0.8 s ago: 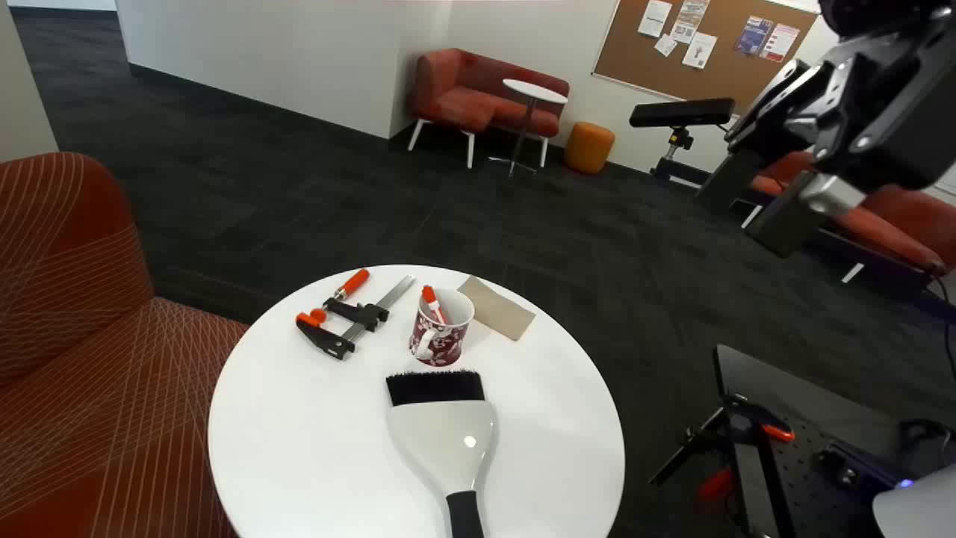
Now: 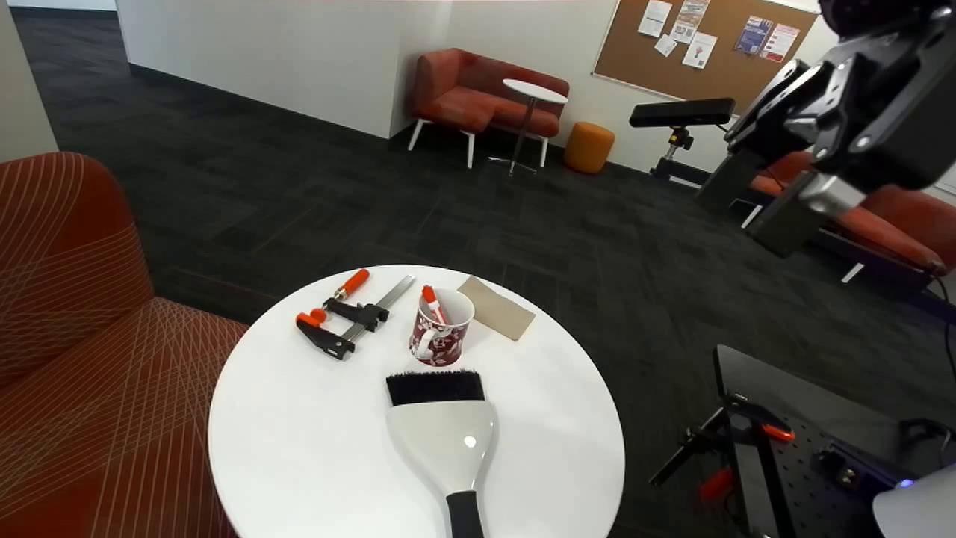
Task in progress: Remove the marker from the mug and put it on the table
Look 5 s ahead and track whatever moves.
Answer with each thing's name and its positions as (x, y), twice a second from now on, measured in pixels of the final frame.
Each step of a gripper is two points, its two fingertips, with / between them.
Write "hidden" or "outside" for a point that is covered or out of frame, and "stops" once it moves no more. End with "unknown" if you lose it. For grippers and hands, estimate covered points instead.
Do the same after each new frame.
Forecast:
gripper: (701, 205)/(757, 239) (657, 193)/(678, 226) (579, 229)/(568, 257) (549, 264)/(531, 294) (546, 261)/(529, 292) (520, 266)/(499, 295) (496, 273)/(471, 299) (472, 280)/(453, 300) (458, 286)/(444, 301) (449, 296)/(439, 307) (446, 303)/(434, 315)

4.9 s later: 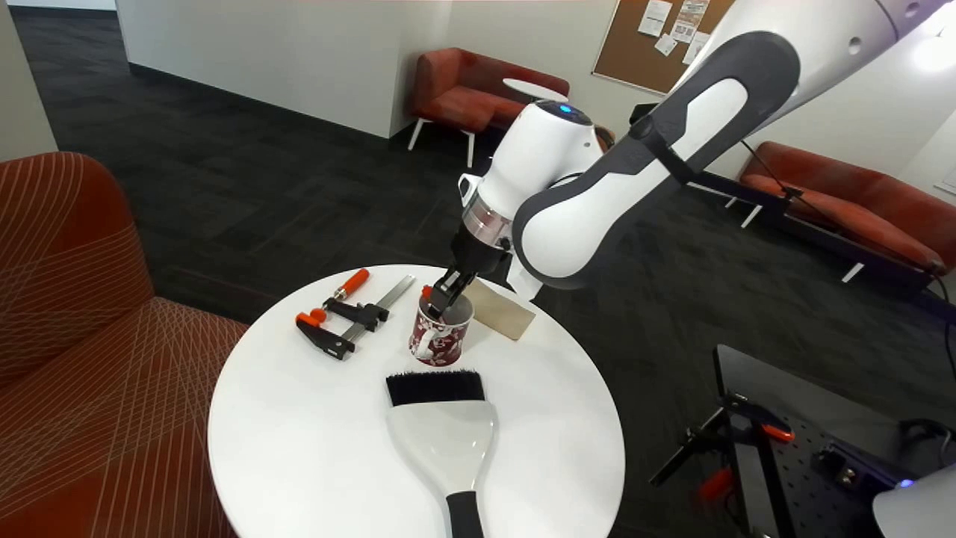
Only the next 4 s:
white marker with red cap: (442, 321) (441, 319) (439, 294) (472, 269) (513, 262) (545, 305) (558, 342) (552, 357) (546, 372)
gripper: (446, 301)/(434, 314) (439, 308)/(434, 314) (437, 288)/(432, 294) (459, 243)/(453, 249) (513, 252)/(508, 258) (548, 296)/(543, 301) (558, 334)/(554, 339) (559, 355)/(553, 360) (553, 354)/(542, 360)

